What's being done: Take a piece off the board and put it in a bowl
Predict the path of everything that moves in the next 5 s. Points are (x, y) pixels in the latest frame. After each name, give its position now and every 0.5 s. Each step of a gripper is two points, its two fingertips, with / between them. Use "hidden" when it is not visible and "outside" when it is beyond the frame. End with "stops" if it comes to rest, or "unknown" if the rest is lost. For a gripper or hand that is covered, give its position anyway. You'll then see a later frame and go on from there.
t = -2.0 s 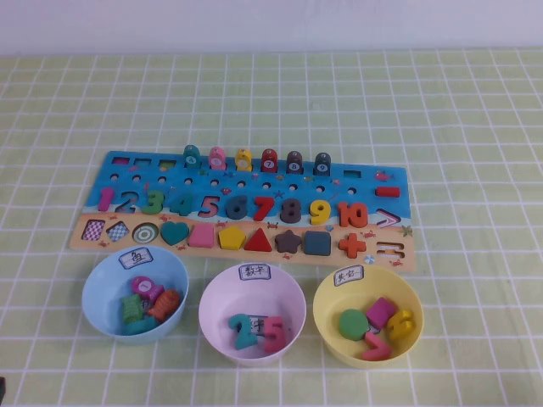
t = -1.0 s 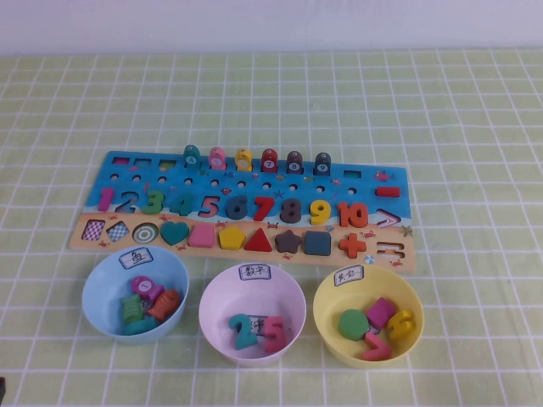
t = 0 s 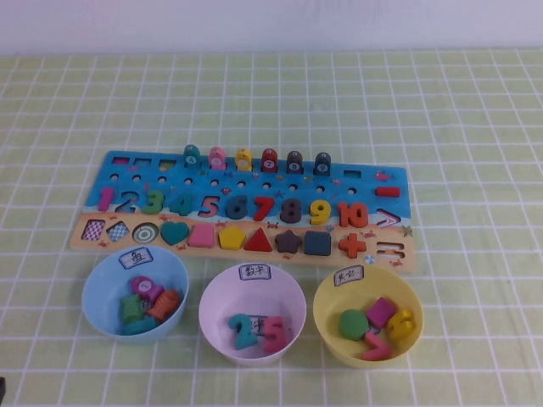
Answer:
robot's right gripper: outside (490, 159)/(490, 159) (391, 189)/(391, 189) (360, 202)/(375, 191) (340, 197)/(373, 185) (336, 207)/(369, 196) (336, 215)/(369, 205) (340, 215)/(367, 206) (340, 215)/(368, 206) stops

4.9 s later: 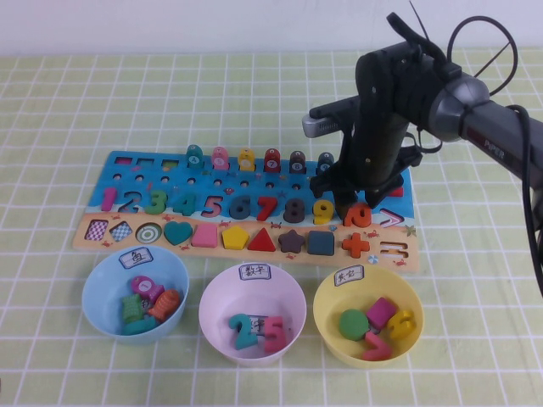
robot's right gripper: (343, 212)/(367, 205) (351, 206)/(363, 202) (355, 202)/(357, 201) (335, 209)/(364, 200) (334, 209)/(362, 200) (337, 223)/(364, 213) (339, 224)/(367, 214) (339, 223)/(368, 215) (339, 222)/(369, 216) (339, 221)/(369, 217) (339, 220)/(365, 218)

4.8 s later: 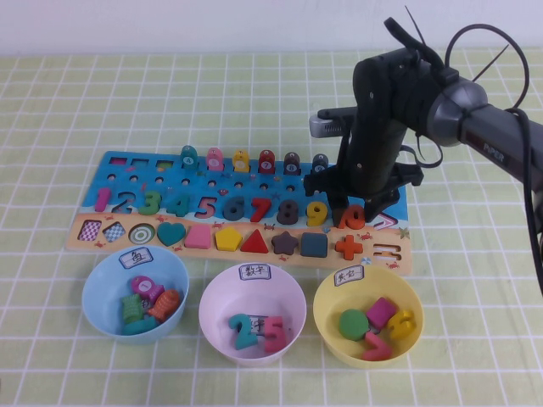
orange number 10 piece: (350, 216) (347, 215) (346, 215) (346, 215) (346, 215) (346, 215) (346, 215) (346, 215) (348, 212) (346, 190) hidden
robot's right gripper: (340, 220)/(365, 218) (340, 218)/(365, 215) (352, 201)/(352, 201) (338, 202)/(339, 202) (325, 196)/(325, 196) (333, 196)/(363, 179) (339, 217)/(369, 201) (336, 225)/(366, 211) (339, 226)/(361, 216) (342, 205)/(364, 195) (287, 208)/(310, 191)

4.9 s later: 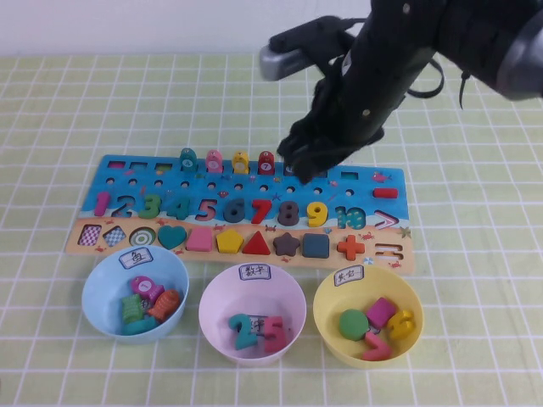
robot's right gripper: (303, 175)/(327, 162) (260, 300)/(278, 278) (260, 323)/(276, 299) (260, 294)/(263, 290) (287, 189)/(288, 189) (431, 318)/(431, 318) (447, 259)/(447, 259) outside outside outside outside

